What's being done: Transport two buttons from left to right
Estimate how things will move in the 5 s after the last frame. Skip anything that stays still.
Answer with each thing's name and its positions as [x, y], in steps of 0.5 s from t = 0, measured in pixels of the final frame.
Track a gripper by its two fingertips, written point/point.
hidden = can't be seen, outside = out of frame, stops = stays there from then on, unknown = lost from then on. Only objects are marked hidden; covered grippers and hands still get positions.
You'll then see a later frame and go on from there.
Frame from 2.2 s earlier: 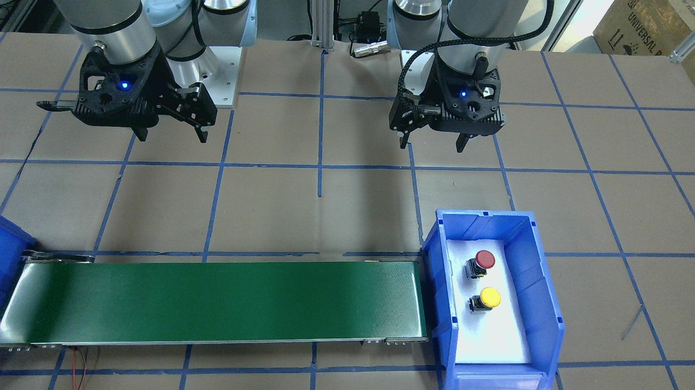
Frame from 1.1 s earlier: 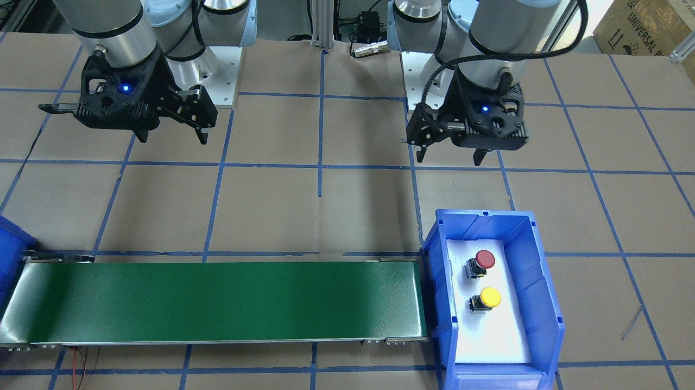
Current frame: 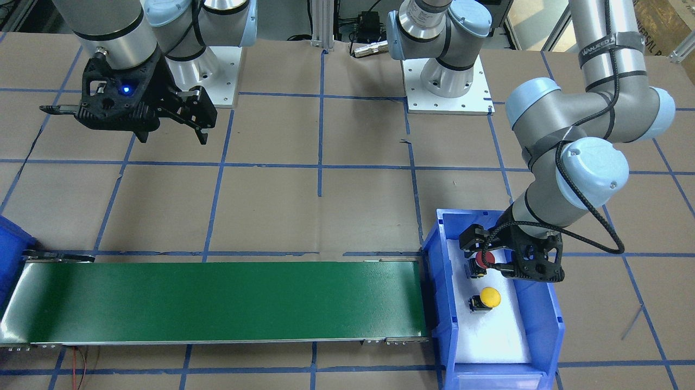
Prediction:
red push button: [481, 263] [483, 263] [485, 263] [480, 265] [457, 272] [435, 279] [415, 284] [403, 287] [391, 285] [385, 285] [380, 285]
robot's left gripper: [510, 259]/[467, 255] [509, 262]/[471, 258] [503, 262]/[475, 259] [503, 261]/[484, 260] [517, 258]/[496, 258] [460, 268]/[437, 270] [424, 288]/[403, 290] [417, 281]/[397, 281] [417, 278]/[382, 278] [448, 270]/[405, 270] [510, 262]/[463, 259]

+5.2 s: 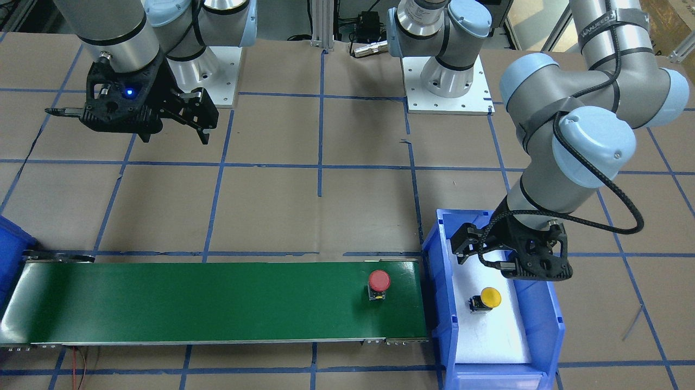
red push button: [378, 285] [369, 285] [360, 286] [351, 286] [344, 286] [336, 286] [328, 286] [321, 286] [313, 286] [305, 286] [299, 286]
yellow push button: [485, 299] [486, 299] [486, 300] [486, 300] [495, 302] [504, 287] [511, 264] [460, 269] [413, 274] [409, 278] [408, 280]
robot's left gripper: [513, 265]/[467, 262] [507, 292]/[466, 289] [507, 301]/[466, 298] [504, 300]/[472, 298] [503, 302]/[484, 300] [521, 279]/[499, 278] [523, 262]/[501, 262] [470, 269]/[447, 269] [426, 276]/[404, 275] stops

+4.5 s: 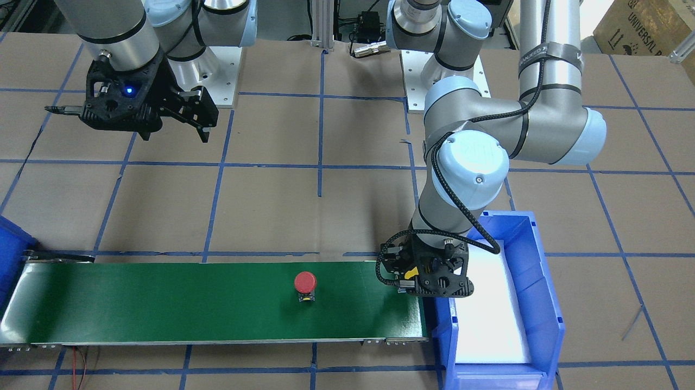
red push button: [305, 286] [299, 286] [292, 286] [285, 286] [278, 286] [271, 286] [262, 287] [254, 287] [249, 287] [241, 287] [234, 287]
yellow push button: [409, 278] [408, 280] [407, 282] [407, 285] [406, 287] [401, 288] [392, 288] [384, 287] [378, 287] [371, 287] [364, 287]
robot's left gripper: [423, 276]/[402, 276] [421, 278]/[400, 278] [421, 280]/[400, 279] [420, 284]/[399, 283] [418, 287]/[398, 286] [426, 281]/[389, 279] [449, 226]/[397, 222] [466, 149]/[416, 145] [471, 136]/[422, 133] [472, 133]/[423, 134] [474, 130]/[425, 133]

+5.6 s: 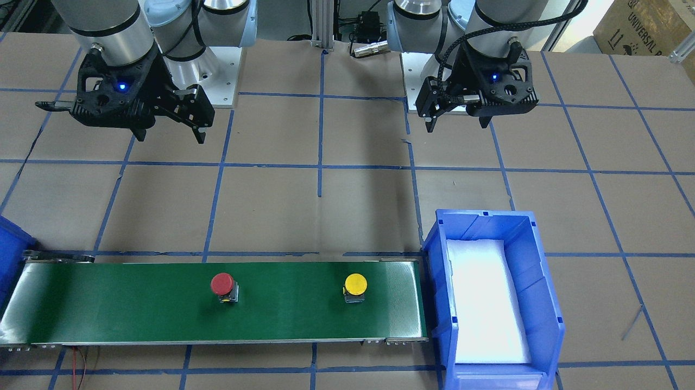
red push button: [225, 287] [218, 287] [210, 287] [203, 287] [195, 287] [187, 287] [180, 287] [174, 287] [167, 287] [158, 287] [150, 287]
yellow push button: [355, 287] [348, 287] [340, 287] [333, 288] [326, 288] [319, 288] [312, 288] [306, 288] [299, 288] [290, 288] [282, 288]
robot's left gripper: [479, 125]/[430, 129] [499, 121]/[449, 129] [493, 119]/[443, 126] stops
robot's right gripper: [201, 140]/[146, 138] [200, 140]/[146, 138] [201, 142]/[146, 139] [200, 142]/[146, 140] [200, 142]/[146, 139] [163, 162]/[108, 160] [99, 232]/[42, 233] [96, 280]/[42, 283] [111, 279]/[60, 285] stops

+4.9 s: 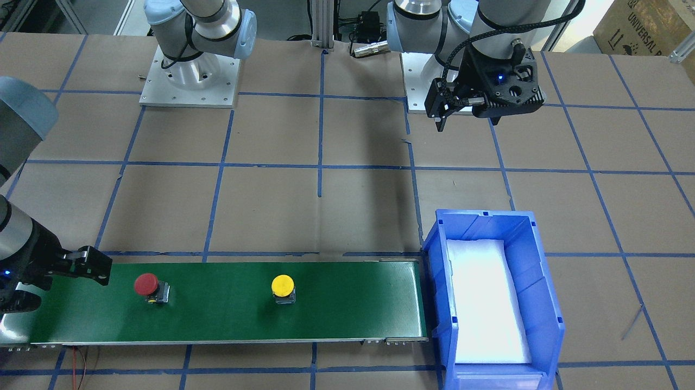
red push button: [151, 287] [144, 288] [138, 289] [131, 290] [125, 290] [118, 291] hidden hidden hidden hidden hidden
yellow push button: [283, 288] [277, 289] [271, 289] [265, 289] [258, 289] [248, 289] [241, 289] [234, 289] [227, 289] [219, 289] [212, 289]
robot's right gripper: [105, 280]/[52, 285] [126, 281]/[73, 285] [133, 281]/[80, 285] [137, 285]/[86, 290] [142, 286]/[92, 292] [130, 290]/[107, 292] [70, 286]/[45, 288] outside outside outside outside

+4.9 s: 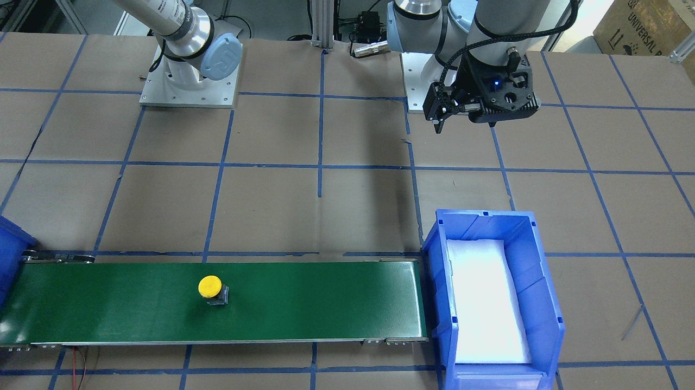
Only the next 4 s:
yellow push button: [213, 289] [205, 290] [198, 290] [191, 290] [184, 290] [176, 290] [169, 290] [162, 290] [154, 290]
robot's right gripper: outside outside outside [27, 230]/outside [109, 257]/[58, 259] [120, 254]/[72, 257] stops

